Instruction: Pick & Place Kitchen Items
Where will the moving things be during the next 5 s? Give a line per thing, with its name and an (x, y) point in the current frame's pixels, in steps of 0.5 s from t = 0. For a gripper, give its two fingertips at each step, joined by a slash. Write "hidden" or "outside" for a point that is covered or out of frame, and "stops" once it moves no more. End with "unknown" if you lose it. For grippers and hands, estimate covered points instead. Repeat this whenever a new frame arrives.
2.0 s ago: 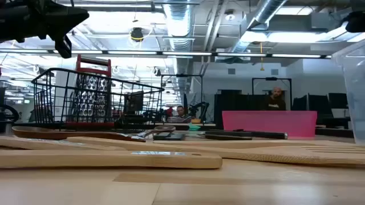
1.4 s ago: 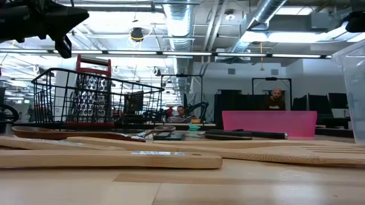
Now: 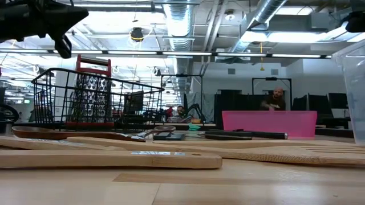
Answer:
robot's left gripper: (87, 13)/(87, 12) outside outside outside outside outside outside stops

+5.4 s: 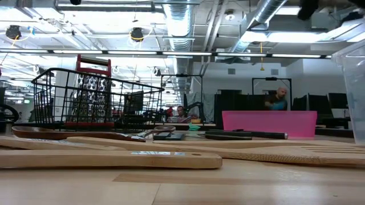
long black-handled knife with metal end cap: (246, 134) (246, 134) (246, 134) (246, 134) (246, 134) (246, 134) (246, 134) (244, 129) (237, 105) (236, 46) hidden
robot's right gripper: outside outside (253, 5)/(258, 32) (260, 52)/(268, 70) (274, 110)/(283, 108) (257, 128)/(265, 123) (264, 140)/(270, 136) (266, 142)/(268, 140) (252, 119)/(254, 120) (232, 48)/(236, 53) outside

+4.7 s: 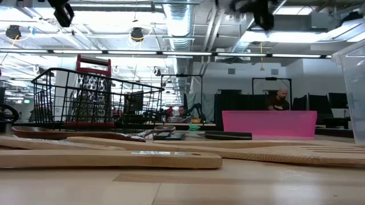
long black-handled knife with metal end cap: (237, 13) hidden hidden hidden hidden (233, 2) hidden hidden hidden hidden hidden
robot's left gripper: outside outside (82, 10)/(82, 10) (82, 11)/(82, 11) (85, 17)/(85, 17) (89, 26)/(89, 26) (92, 19)/(92, 19) (92, 16)/(92, 16) stops
robot's right gripper: (228, 7)/(229, 15) outside outside outside outside (220, 7)/(225, 9) outside outside outside outside outside

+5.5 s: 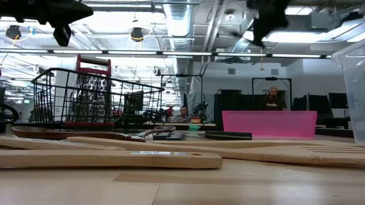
long black-handled knife with metal end cap: (248, 39) (261, 82) (267, 110) (270, 125) hidden hidden hidden hidden hidden hidden hidden
short knife with thick black handle: (220, 136) (220, 136) (220, 136) (220, 136) (220, 136) (220, 136) (220, 136) (220, 136) (220, 135) (222, 133) (223, 124)
robot's left gripper: (92, 13)/(92, 13) (92, 13)/(92, 13) (92, 13)/(92, 13) (92, 13)/(92, 13) (92, 13)/(92, 13) (92, 13)/(92, 13) (92, 13)/(92, 13) (92, 13)/(92, 13) (92, 13)/(92, 13) (92, 15)/(92, 15) (89, 44)/(89, 44)
robot's right gripper: (254, 46)/(256, 47) (278, 95)/(282, 96) (280, 112)/(283, 111) (287, 129)/(290, 127) (282, 125)/(288, 123) (249, 69)/(259, 72) (224, 63)/(234, 71) (217, 131)/(225, 130) (219, 141)/(223, 140) (221, 138)/(224, 138) (229, 135)/(232, 135)

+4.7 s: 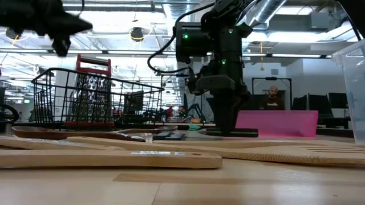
short knife with thick black handle: (223, 132) (223, 119) (221, 105) (225, 54) hidden hidden hidden hidden hidden (246, 1) hidden
robot's left gripper: (91, 30)/(91, 30) (90, 44)/(89, 44) (91, 54)/(91, 54) (92, 51)/(92, 51) (92, 19)/(92, 19) outside outside outside outside stops
robot's right gripper: (225, 135)/(228, 135) (228, 130)/(231, 130) (223, 106)/(226, 108) (209, 51)/(213, 56) outside outside outside outside outside outside outside

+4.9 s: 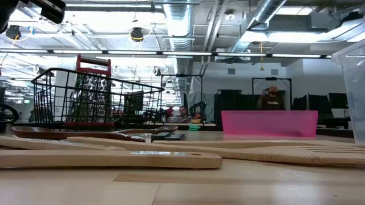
short knife with thick black handle: hidden hidden hidden hidden hidden hidden hidden (250, 51) (263, 84) (265, 100) (268, 116)
robot's right gripper: outside outside outside outside outside outside outside (251, 61)/(254, 61) (268, 88)/(271, 88) (279, 114)/(282, 113) (281, 119)/(285, 118)

